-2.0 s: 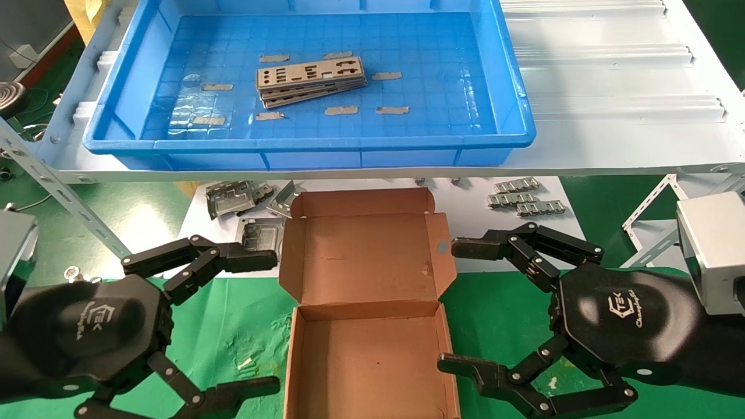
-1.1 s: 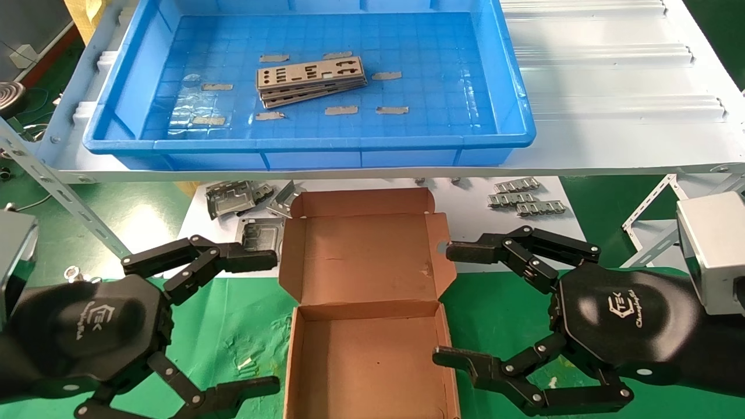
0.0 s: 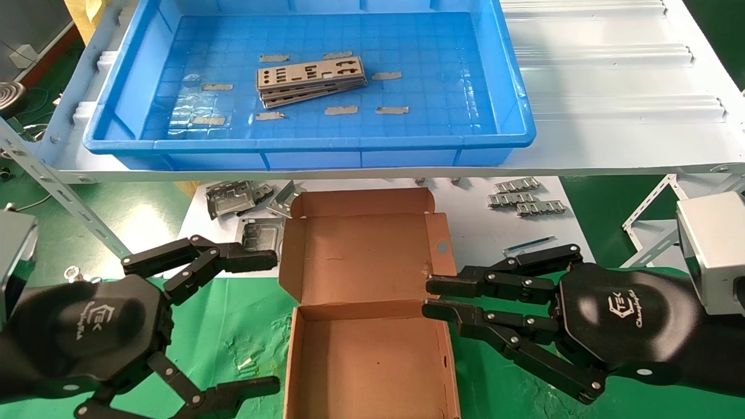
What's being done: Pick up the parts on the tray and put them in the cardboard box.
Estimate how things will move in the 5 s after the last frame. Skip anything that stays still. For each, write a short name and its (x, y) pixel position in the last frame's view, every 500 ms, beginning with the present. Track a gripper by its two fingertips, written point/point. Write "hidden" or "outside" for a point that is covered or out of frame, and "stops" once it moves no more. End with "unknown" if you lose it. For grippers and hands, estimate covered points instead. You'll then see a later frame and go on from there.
perforated metal plate: (310, 73) (310, 73) (310, 73) (310, 73) (310, 73) (310, 73) (310, 73) (311, 68) (312, 61) (310, 54) (308, 47)
perforated metal plate: (311, 80) (311, 80) (311, 80) (311, 80) (311, 80) (311, 80) (311, 80) (311, 75) (310, 70) (307, 68) (303, 66)
robot's left gripper: (263, 367)/(263, 265) (278, 259)/(265, 176) (323, 118)/(299, 61) (330, 99)/(307, 49) (311, 72)/(284, 23) (314, 74)/(285, 30) (317, 83)/(289, 44) (314, 80)/(295, 53) (310, 62)/(299, 47) (306, 55)/(295, 41) (306, 51)/(296, 36)

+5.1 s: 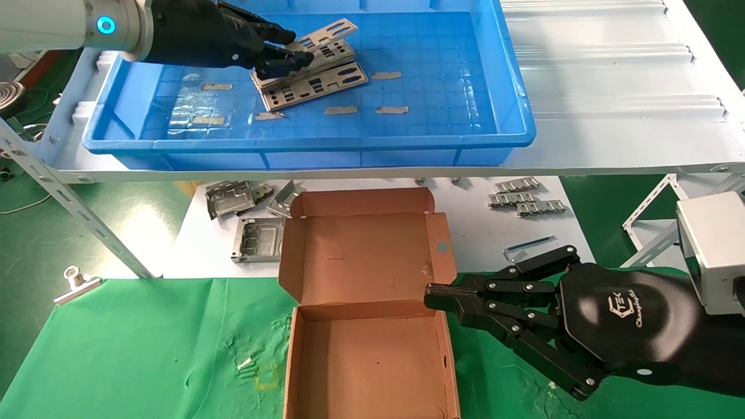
perforated metal plate: (307, 45) (346, 35) (354, 119) (337, 238) (351, 301) (367, 328) (372, 341) stops
robot's left gripper: (307, 47)/(296, 32) (332, 51)/(324, 32) (325, 127)/(322, 105) (322, 237)/(321, 216) (341, 305)/(340, 286) (358, 338)/(356, 320) (364, 349)/(363, 329) (376, 361)/(371, 327) (388, 372)/(378, 314) (384, 372)/(373, 306) (369, 364)/(358, 295)
robot's right gripper: (424, 300)/(425, 295) (424, 300)/(425, 295) (424, 300)/(425, 295) (424, 300)/(425, 295) (424, 303)/(425, 292) (426, 321)/(430, 276) (436, 351)/(442, 256) (443, 364)/(450, 248) stops

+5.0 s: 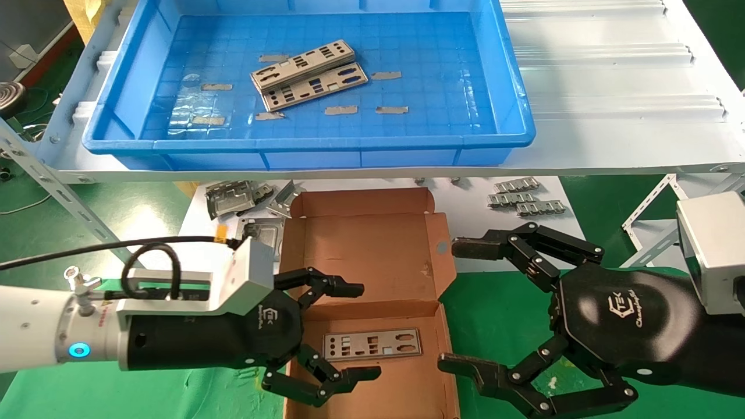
robot's left gripper: (369, 364)/(358, 295) (344, 357)/(334, 282) (308, 357)/(302, 271) (267, 367)/(266, 266) stops

